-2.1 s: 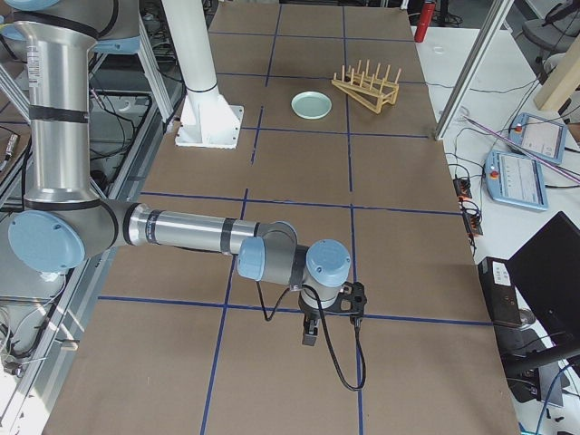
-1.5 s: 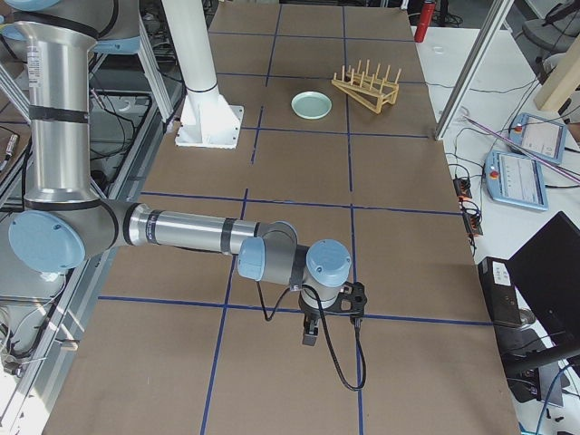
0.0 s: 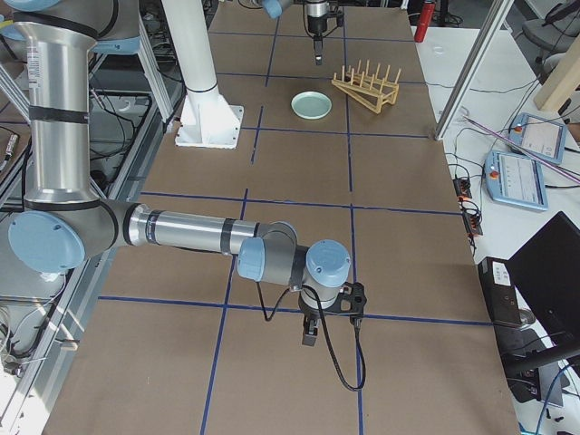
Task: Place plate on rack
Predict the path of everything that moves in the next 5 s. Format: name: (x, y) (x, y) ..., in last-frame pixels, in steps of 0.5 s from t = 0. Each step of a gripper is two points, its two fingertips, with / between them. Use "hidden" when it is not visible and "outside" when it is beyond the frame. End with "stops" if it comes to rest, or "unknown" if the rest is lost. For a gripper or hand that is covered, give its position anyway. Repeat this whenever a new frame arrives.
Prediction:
pale green plate: (311, 105) (311, 105) (311, 105) (311, 105) (311, 105) (311, 104) (311, 100) (314, 90) (328, 62) (341, 34) (359, 34)
robot's left gripper: (318, 60)/(318, 68) (313, 87)/(312, 98) (310, 105)/(310, 117) (308, 112)/(307, 125) (308, 115)/(308, 126) (309, 119)/(308, 124) (308, 120)/(308, 121) (312, 95)/(312, 95) (327, 57)/(327, 57) (345, 27)/(345, 26) (373, 5)/(373, 4)

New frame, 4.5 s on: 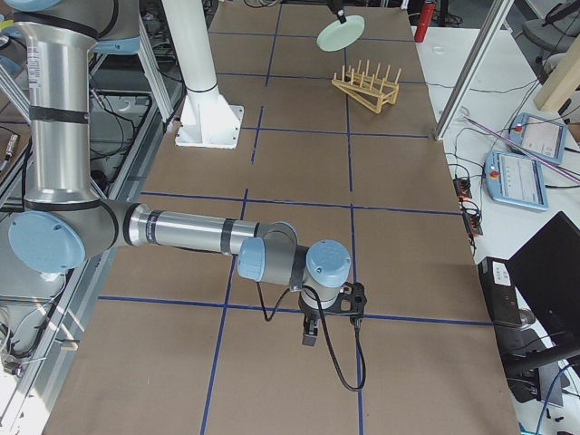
pale green plate: (341, 34) (359, 34) (377, 35) (395, 36) (396, 45) (393, 52) (391, 58) (390, 62) (389, 67) (387, 72) (387, 73)
robot's left gripper: (344, 27)/(345, 27) (373, 5)/(373, 5) (393, 6)/(393, 6) (400, 20)/(401, 19) (400, 30)/(400, 29) (396, 39)/(396, 38) (396, 43)/(396, 42) (395, 50)/(395, 49) (392, 56)/(392, 55) (385, 63)/(393, 53) (380, 62)/(387, 53)

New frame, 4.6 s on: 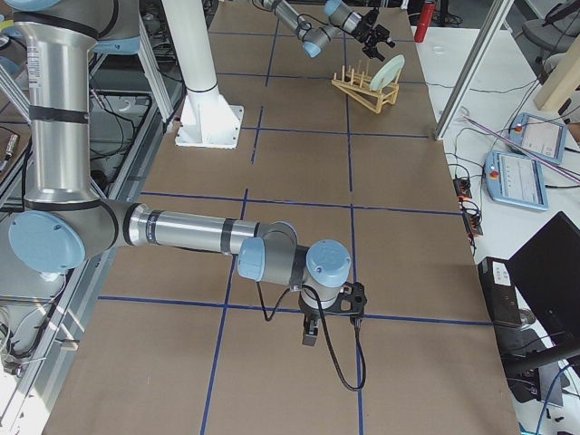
robot's left gripper: (384, 63)/(393, 52) (379, 59)/(385, 52) (376, 38)/(378, 37) (368, 22)/(366, 27) (359, 12)/(355, 19) outside/(343, 6) outside/(325, 4) outside/(319, 3) stops

